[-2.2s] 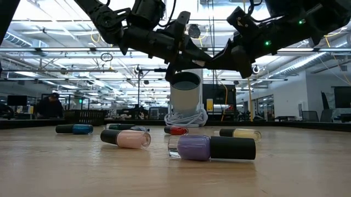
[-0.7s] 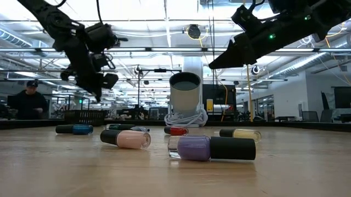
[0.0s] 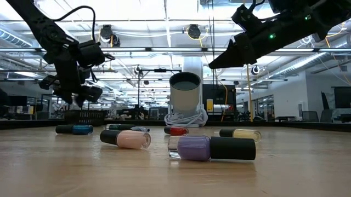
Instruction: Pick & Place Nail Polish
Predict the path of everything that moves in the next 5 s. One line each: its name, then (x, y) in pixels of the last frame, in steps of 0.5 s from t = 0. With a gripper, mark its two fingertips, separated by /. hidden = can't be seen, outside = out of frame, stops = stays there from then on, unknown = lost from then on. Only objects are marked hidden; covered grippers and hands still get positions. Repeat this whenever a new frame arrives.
yellow nail polish bottle: (241, 135) (241, 135) (241, 135) (241, 135) (240, 135) (240, 135) (239, 135) (239, 135) (237, 135) (236, 135) (233, 135)
robot's left gripper: (72, 104)/(81, 107) (69, 104)/(87, 108) (72, 106)/(89, 110) (95, 110)/(110, 109) (79, 106)/(94, 109) (84, 98)/(99, 100) (98, 105)/(110, 103) (92, 118)/(105, 118) (99, 110)/(112, 107) (102, 108)/(114, 105) (102, 108)/(114, 105)
robot's right gripper: (209, 66)/(214, 65) (209, 66)/(214, 65) (219, 54)/(219, 61) (230, 112)/(234, 114) (238, 129)/(242, 128) (241, 132)/(246, 131) (240, 133)/(245, 132) (240, 134)/(245, 132) (246, 139)/(250, 135) (251, 150)/(250, 144) (257, 152)/(254, 148)

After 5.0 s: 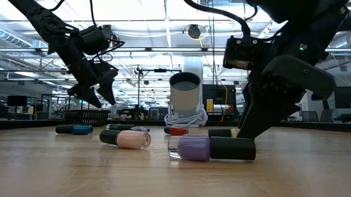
yellow nail polish bottle: (233, 135) (231, 112) (199, 70) (192, 60) (196, 63) (198, 61) (197, 58) (197, 58) (197, 58) (196, 58) (194, 57)
robot's left gripper: (102, 108)/(114, 105) (102, 108)/(114, 104) (108, 104)/(121, 99) (119, 96)/(130, 89) (136, 82)/(143, 71) (151, 53)/(152, 42) (164, 53)/(167, 44) (190, 61)/(197, 48) (203, 65)/(211, 51) (203, 63)/(209, 54) (204, 60)/(206, 58)
robot's right gripper: (257, 152)/(254, 148) (237, 113)/(234, 113) (203, 65)/(202, 64) (189, 66)/(188, 63) (200, 69)/(200, 63) (200, 66)/(201, 60) (201, 63)/(201, 58) stops

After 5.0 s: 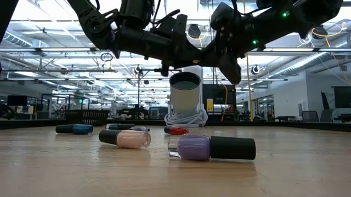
yellow nail polish bottle: (194, 57) hidden (109, 39) (107, 40) (112, 81) hidden hidden hidden hidden hidden hidden
robot's left gripper: (204, 60)/(206, 58) (184, 60)/(185, 59) (150, 53)/(150, 52) (110, 33)/(106, 30) (115, 92)/(117, 91) (89, 101)/(92, 100) (82, 100)/(94, 100) (83, 100)/(96, 99) (87, 102)/(99, 100) stops
robot's right gripper: (199, 64)/(200, 57) (201, 54)/(203, 51) (219, 32)/(219, 34) (225, 29)/(225, 31) (225, 29)/(225, 32) (225, 30)/(225, 33) (224, 33)/(225, 36) (215, 39)/(215, 44) (177, 102)/(182, 103) (177, 134)/(184, 131) (181, 139)/(183, 135)

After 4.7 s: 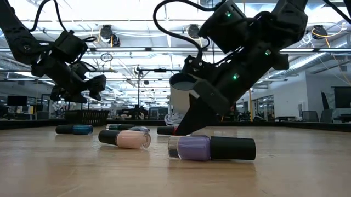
red nail polish bottle: (174, 131) (174, 131) (175, 131) (178, 121) (181, 94) (188, 85) (182, 80) (177, 82) (171, 69) (188, 17) (208, 6)
robot's left gripper: (88, 102)/(101, 100) (88, 102)/(101, 100) (88, 102)/(101, 100) (88, 102)/(101, 100) (98, 101)/(109, 97) (128, 83)/(132, 71) (158, 75)/(159, 62) (169, 85)/(173, 73) (166, 88)/(171, 79) stops
robot's right gripper: (178, 135)/(185, 132) (182, 140)/(183, 136) (183, 140)/(184, 138) (179, 119)/(179, 117) (183, 102)/(181, 96) (191, 89)/(191, 82) (183, 84)/(183, 78) (179, 86)/(180, 80) (166, 78)/(162, 79) outside outside

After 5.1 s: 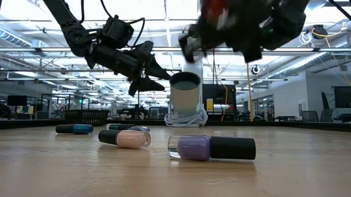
red nail polish bottle: (213, 3) (196, 101) (178, 86) (172, 76) (169, 72) (169, 72) (169, 72) (154, 72) (139, 73) (124, 74) (101, 86)
robot's left gripper: (165, 89)/(171, 79) (167, 88)/(173, 76) (168, 89)/(173, 76) (172, 82)/(178, 70) (173, 80)/(179, 67) (177, 82)/(184, 68) (180, 83)/(187, 70) (183, 78)/(184, 75) (177, 77)/(178, 74) (137, 74)/(139, 72) (111, 83)/(112, 82)
robot's right gripper: outside/(199, 9) (198, 120)/(197, 115) (176, 86)/(178, 81) (171, 79)/(172, 74) (170, 76)/(171, 71) (169, 75)/(171, 70) (170, 76)/(172, 71) (171, 77)/(173, 72) (170, 80)/(175, 74) (177, 67)/(181, 66) (200, 37)/(199, 44)

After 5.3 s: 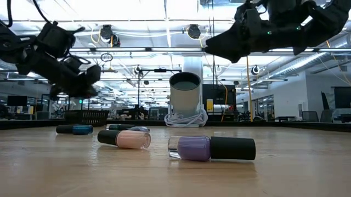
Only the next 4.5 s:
red nail polish bottle: (87, 94) (77, 96) (78, 99) hidden hidden hidden hidden hidden hidden hidden
purple nail polish bottle: (211, 148) (211, 148) (211, 148) (211, 148) (211, 148) (211, 148) (211, 148) (210, 148) (202, 149) (198, 149)
robot's left gripper: (96, 95)/(98, 94) (83, 98)/(86, 98) (83, 103)/(87, 103) (82, 102)/(90, 101) (82, 101)/(95, 99) (98, 100)/(109, 97) (112, 99)/(120, 93) (127, 84)/(130, 76) (128, 80)/(131, 73) (129, 80)/(132, 72)
robot's right gripper: (205, 42)/(204, 49) (206, 45)/(205, 52) (206, 45)/(205, 51) (206, 45)/(205, 52) (206, 46)/(205, 52) (215, 37)/(212, 46) (207, 59)/(202, 67) (215, 117)/(206, 123) (236, 145)/(223, 139) (226, 145)/(211, 135)

